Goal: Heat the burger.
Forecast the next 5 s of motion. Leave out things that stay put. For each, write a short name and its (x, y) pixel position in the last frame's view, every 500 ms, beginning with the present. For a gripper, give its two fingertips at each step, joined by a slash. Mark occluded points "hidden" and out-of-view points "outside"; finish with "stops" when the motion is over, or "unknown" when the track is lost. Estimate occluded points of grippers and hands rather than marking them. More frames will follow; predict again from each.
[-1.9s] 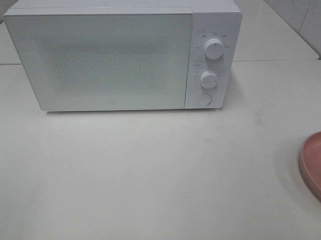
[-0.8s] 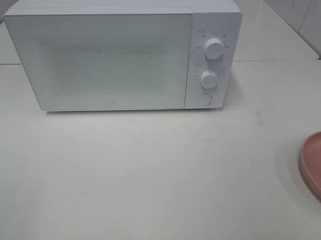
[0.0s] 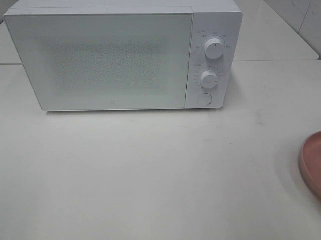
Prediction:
black robot gripper: outside (302, 91)/(307, 90) (285, 75)/(290, 73) (260, 93)/(265, 91) (236, 110)/(241, 108) (222, 115)/(226, 114) (217, 106)/(222, 105) (223, 99)/(226, 99) (228, 106)/(230, 109) (230, 116)/(231, 120) (225, 113)/(225, 117)

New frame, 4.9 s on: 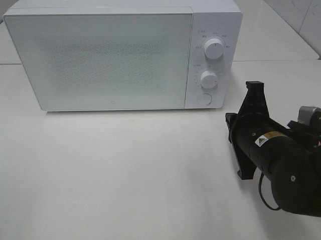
white microwave door: (106, 61) (106, 61) (106, 61) (106, 61) (106, 61) (106, 61) (103, 66) (85, 88) (71, 104) stops
black robot gripper: (228, 114)/(228, 118) (213, 110)/(213, 114) (207, 107)/(207, 110) (204, 102)/(204, 106) (204, 99)/(204, 102) (204, 98)/(204, 101) (203, 97)/(204, 100) (203, 97)/(203, 100) (202, 97)/(203, 101) (202, 99)/(203, 103) (206, 111)/(208, 114)

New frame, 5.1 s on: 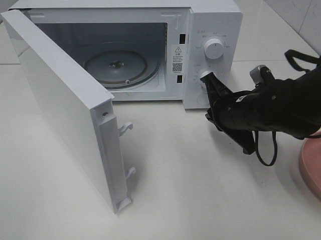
black robot gripper: (207, 113)/(209, 117) (215, 139)/(217, 142) (243, 151)/(247, 152) (244, 160)/(271, 157) (281, 160)/(309, 152) (294, 175)/(318, 166) (293, 181)/(315, 171) (291, 187)/(312, 176) (302, 186)/(311, 181) (309, 186)/(315, 182) (315, 185)/(320, 181)

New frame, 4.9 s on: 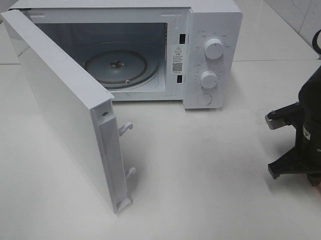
pink plate: (320, 167) hidden hidden hidden hidden (303, 145) (287, 143) (261, 138) (234, 134) (216, 127) (203, 123)
burger: hidden hidden hidden hidden hidden (314, 124) (295, 120) (263, 114) (231, 108) (208, 100) (193, 96)
black robot gripper: (314, 185)/(319, 181) (317, 185)/(320, 181) (320, 184)/(320, 180) (320, 181)/(320, 177) (318, 177)/(319, 171) (317, 173)/(318, 166) (303, 169)/(304, 162) (280, 166)/(281, 159) (258, 163)/(258, 156) (243, 154)/(243, 147) (235, 148)/(236, 141)

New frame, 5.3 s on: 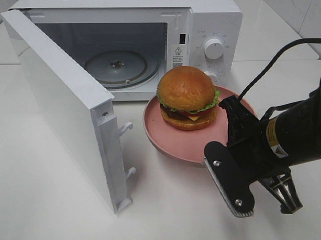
pink plate: (200, 125) (190, 129) (181, 124) (172, 116) (162, 111) (149, 102) (136, 93) (126, 88) (119, 77) (119, 72) (118, 70)
burger: (188, 98) (176, 104) (167, 99) (159, 90) (147, 87) (135, 81) (124, 73) (115, 71) (110, 58) (111, 53) (111, 50)
black robot gripper: (235, 149)/(236, 142) (231, 150)/(233, 143) (224, 144)/(226, 137) (213, 133)/(216, 126) (199, 126)/(201, 119) (181, 115)/(184, 109) (165, 104)/(167, 98) (152, 97)/(154, 92) (140, 88)/(142, 82) (138, 83)/(140, 77) (134, 80)/(136, 76)

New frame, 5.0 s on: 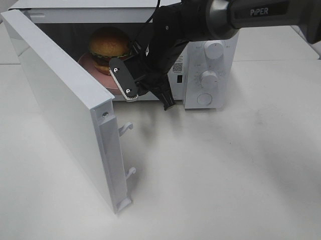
black robot gripper: (134, 80)/(136, 76) (130, 76)/(132, 72) (132, 83)/(129, 67) (139, 97)/(130, 62) (145, 102)/(137, 59) (157, 101)/(150, 60) (168, 104)/(170, 75) (186, 112)/(190, 100) (221, 131)/(228, 137) (263, 153)/(270, 160) (297, 171)/(304, 178)

